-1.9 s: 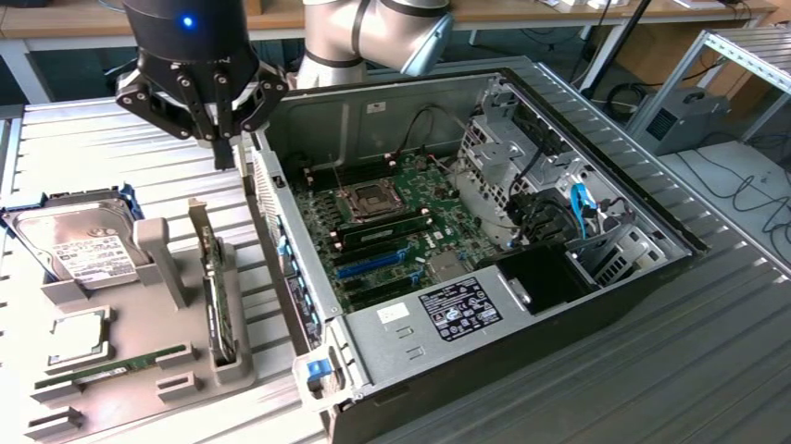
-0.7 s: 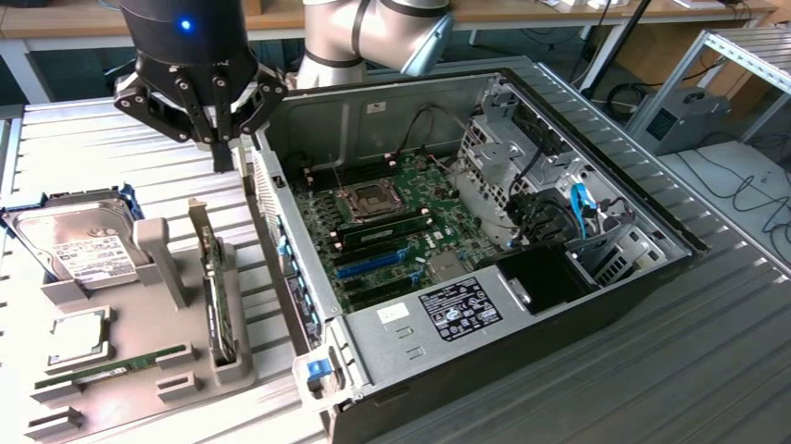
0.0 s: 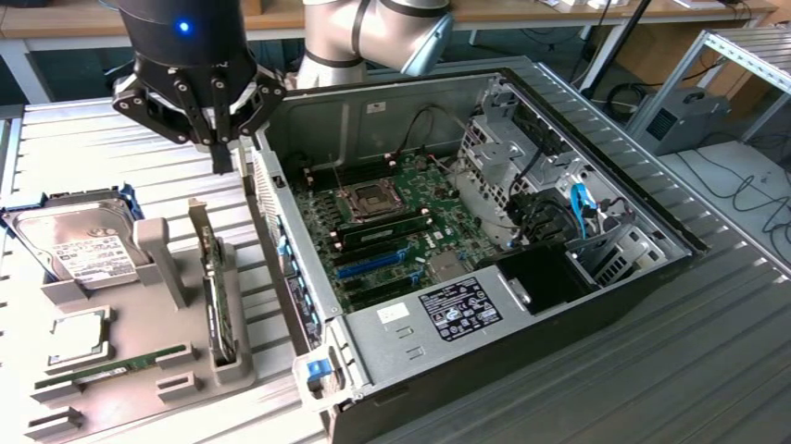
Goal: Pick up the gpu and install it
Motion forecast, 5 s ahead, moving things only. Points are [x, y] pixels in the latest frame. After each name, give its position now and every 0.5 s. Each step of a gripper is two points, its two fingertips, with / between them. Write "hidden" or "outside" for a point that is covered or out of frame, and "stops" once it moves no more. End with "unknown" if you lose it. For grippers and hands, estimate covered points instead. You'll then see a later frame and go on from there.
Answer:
gripper: [225, 167]/[224, 167] [224, 168]/[224, 168] [224, 168]/[223, 168] [220, 172]/[220, 172] [217, 174]/[217, 174] [213, 178]/[212, 178] [209, 181]/[209, 181] stops

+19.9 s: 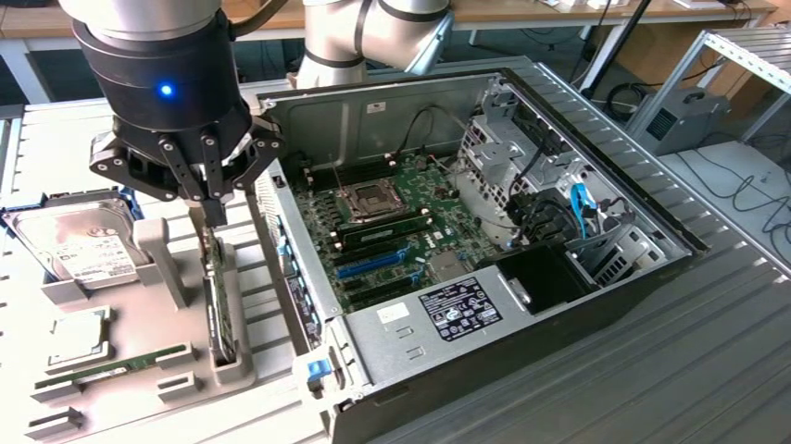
gripper: [219, 220]/[218, 220] [220, 222]/[219, 222] [220, 222]/[219, 223] [220, 225]/[220, 225] [221, 228]/[220, 228] [222, 231]/[221, 231] [223, 236]/[222, 236] [223, 236]/[223, 236] [223, 236]/[223, 236] [224, 236]/[222, 237] [235, 234]/[211, 239]

